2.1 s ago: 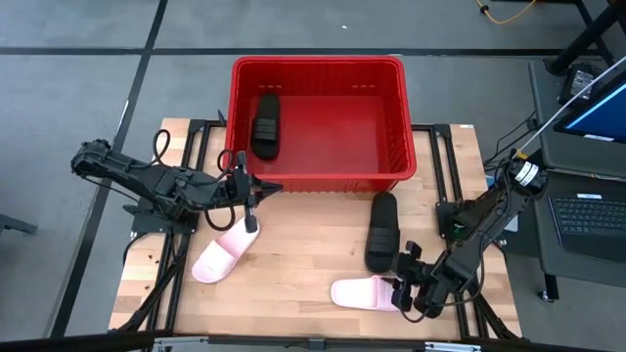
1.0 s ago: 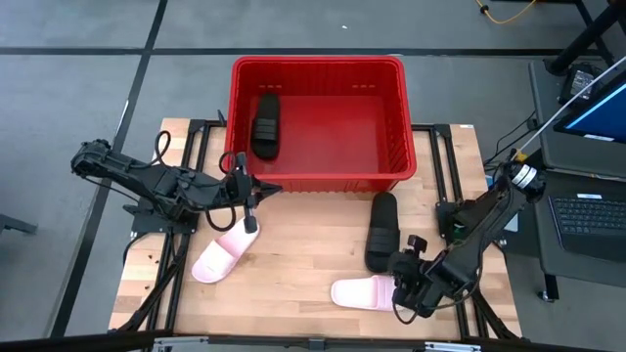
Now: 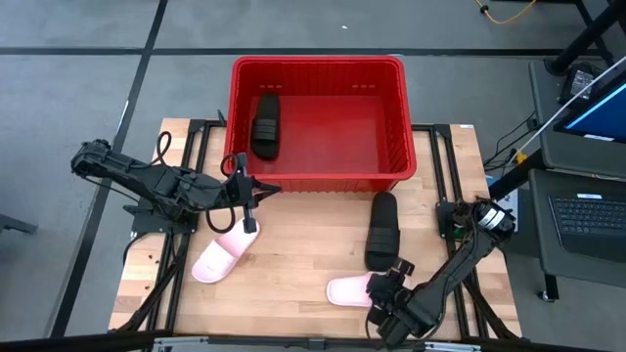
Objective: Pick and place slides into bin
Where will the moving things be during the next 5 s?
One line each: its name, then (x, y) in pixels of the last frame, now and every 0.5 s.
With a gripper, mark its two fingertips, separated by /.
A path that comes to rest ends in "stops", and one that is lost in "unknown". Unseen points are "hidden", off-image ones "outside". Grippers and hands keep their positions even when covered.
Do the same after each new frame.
robot's right gripper: (375, 289)/(381, 278) (383, 291)/(389, 280) (387, 287)/(393, 276) (392, 269)/(398, 260) (390, 264)/(396, 256) (392, 260)/(398, 251) (389, 257)/(396, 248) (392, 252)/(393, 252) (394, 254)/(395, 253) (398, 263)/(398, 262) (395, 262)/(395, 261)

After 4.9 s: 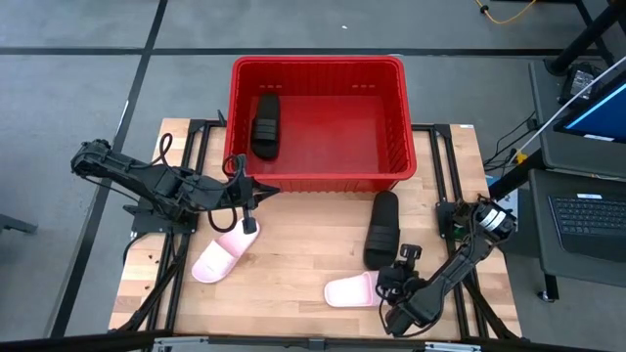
black slide sandal: (381, 231) (381, 231) (381, 231) (381, 231) (381, 231) (381, 225) (382, 224) (382, 223) (376, 231) (371, 238) (363, 242)
robot's left gripper: (280, 190)/(280, 191) (280, 190)/(280, 191) (280, 190)/(280, 191) (280, 190)/(280, 191) (280, 190)/(280, 191) (280, 190)/(280, 191) (280, 190)/(280, 191) (280, 190)/(280, 191) (280, 191)/(280, 192) (281, 197)/(281, 197) (285, 197)/(285, 202)
robot's right gripper: (395, 263)/(395, 262) (393, 258)/(393, 256) (393, 261)/(396, 252) (393, 256)/(398, 245) (390, 253)/(395, 242) (389, 246)/(396, 236) (390, 243)/(395, 236) (395, 242)/(395, 241) (395, 253)/(396, 252) (395, 253)/(395, 253) (375, 244)/(376, 244)

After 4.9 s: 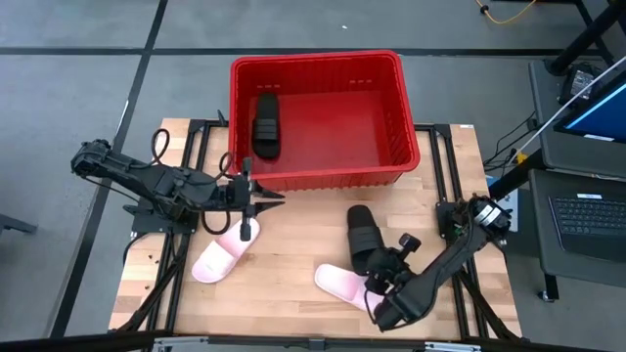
black slide sandal: (366, 243) (354, 235) (342, 227) (330, 218) (332, 219) (325, 219) (318, 184) (320, 158) (320, 151) stops
robot's left gripper: (285, 198)/(285, 202) (285, 198)/(285, 207) (296, 211)/(295, 221) (308, 213)/(308, 224) (318, 218)/(318, 228) (314, 209)/(315, 220) (308, 198)/(310, 209) (313, 166)/(317, 176) (314, 154)/(317, 163) (316, 148)/(318, 157) (314, 149)/(316, 158)
robot's right gripper: (381, 246)/(381, 246) (360, 239)/(360, 239) (352, 224)/(352, 223) (344, 206)/(344, 206) (345, 213)/(345, 212) (340, 212)/(340, 212) (338, 176)/(339, 175) (338, 154)/(338, 153) (338, 150)/(338, 150) (335, 151)/(336, 151) (334, 155)/(334, 154)

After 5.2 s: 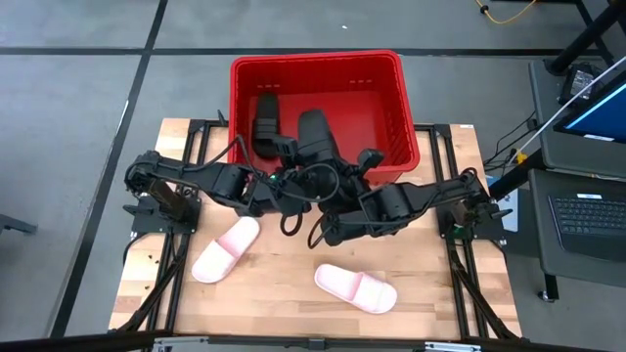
black slide sandal: (320, 154) (324, 161) (328, 160) (326, 159) (318, 145) (313, 131) (308, 117) (306, 111) (307, 112) (304, 114) (298, 117)
robot's left gripper: (315, 153)/(317, 162) (317, 156)/(318, 165) (316, 155)/(317, 161) (315, 156)/(315, 156) (310, 148)/(311, 148) (303, 135)/(303, 135) (295, 113)/(296, 113) (303, 114)/(303, 114) (300, 101)/(300, 101) (303, 107)/(303, 108) (300, 110)/(300, 111)
robot's right gripper: (333, 157)/(334, 157) (333, 166)/(333, 166) (331, 173)/(331, 172) (329, 176)/(331, 173) (329, 177)/(332, 170) (343, 166)/(345, 161) (351, 148)/(351, 148) (358, 135)/(358, 134) (363, 129)/(363, 129) (354, 139)/(354, 139) (354, 129)/(355, 129)

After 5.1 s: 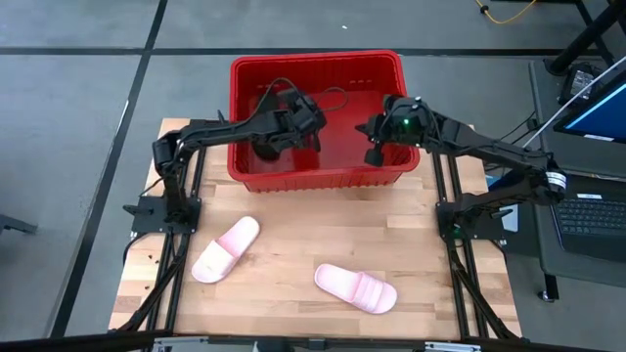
robot's left gripper: (300, 110)/(300, 110) (296, 117)/(296, 117) (298, 116)/(298, 117) (295, 114)/(295, 114) (295, 112)/(295, 112) (293, 113)/(293, 113) (292, 116)/(292, 117) (291, 121)/(292, 123) (291, 120)/(293, 125) stops

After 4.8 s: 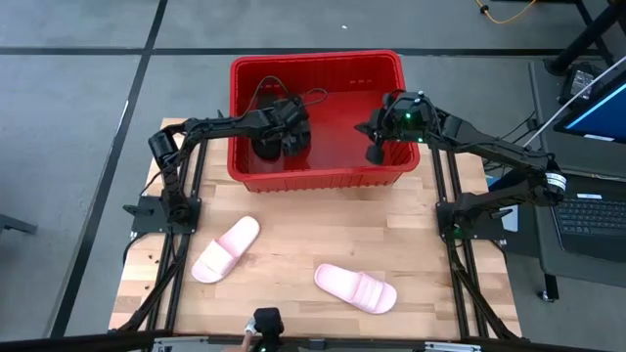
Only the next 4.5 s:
robot's left gripper: (294, 123)/(295, 130) (292, 122)/(293, 129) (293, 125)/(295, 133) (304, 127)/(305, 135) (298, 131)/(300, 140) (287, 165)/(288, 170) (286, 199)/(286, 199) (296, 228)/(296, 228) (319, 230)/(319, 231) (332, 236)/(332, 236)
robot's right gripper: (353, 128)/(354, 128) (352, 130)/(352, 130) (352, 130)/(352, 130) (352, 130)/(352, 129) (347, 129)/(348, 129) (339, 144)/(340, 144) (336, 176)/(336, 175) (343, 196)/(343, 195) (375, 214)/(375, 213) (399, 242)/(399, 242)

